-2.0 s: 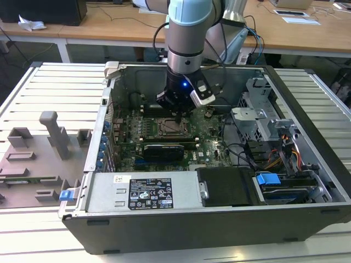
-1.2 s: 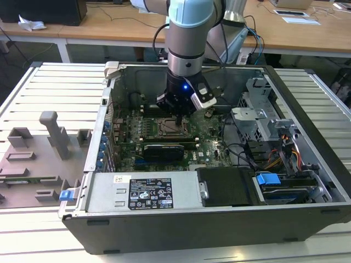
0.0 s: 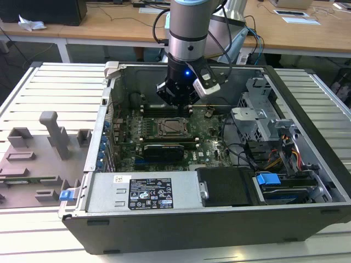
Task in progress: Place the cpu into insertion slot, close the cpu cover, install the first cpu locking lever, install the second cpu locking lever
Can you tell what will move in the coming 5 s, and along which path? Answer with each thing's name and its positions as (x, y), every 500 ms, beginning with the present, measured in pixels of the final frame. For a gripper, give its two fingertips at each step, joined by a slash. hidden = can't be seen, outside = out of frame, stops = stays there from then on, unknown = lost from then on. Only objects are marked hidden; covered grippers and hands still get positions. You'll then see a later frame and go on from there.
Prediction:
gripper: (180, 115)/(179, 115) (180, 115)/(179, 115) (180, 115)/(179, 115) (180, 115)/(179, 115) (180, 117)/(180, 117) (183, 120)/(183, 120) (184, 122)/(184, 122) (185, 128)/(184, 128) (185, 133)/(185, 133) (185, 134)/(185, 134) (184, 128)/(184, 128)

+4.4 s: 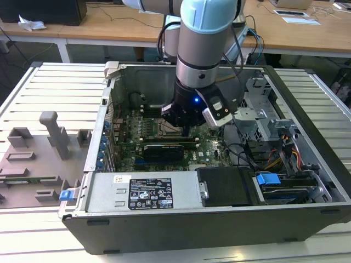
metal CPU locking lever: (172, 129) (172, 129) (172, 129) (172, 129) (172, 129) (172, 129) (172, 129) (171, 131) (170, 133) stops
gripper: (185, 135)/(185, 135) (184, 129)/(184, 129) (184, 129)/(184, 129) (184, 130)/(184, 130) (184, 130)/(183, 130) (184, 131)/(183, 131) (182, 132)/(181, 132) (172, 134)/(172, 134) (167, 136)/(166, 136) (161, 136)/(161, 136) (155, 137)/(155, 137)

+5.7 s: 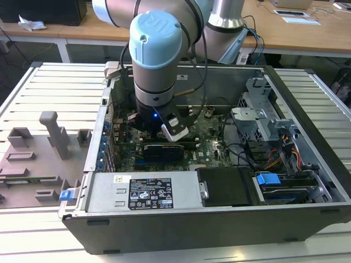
gripper: (155, 136)/(154, 136) (155, 136)/(154, 136) (155, 135)/(154, 135) (157, 133)/(157, 133) (166, 133)/(166, 133) (173, 133)/(173, 133) (175, 133)/(174, 133) (175, 133)/(175, 133) (175, 126)/(175, 126) (176, 120)/(176, 120) (176, 118)/(176, 118)

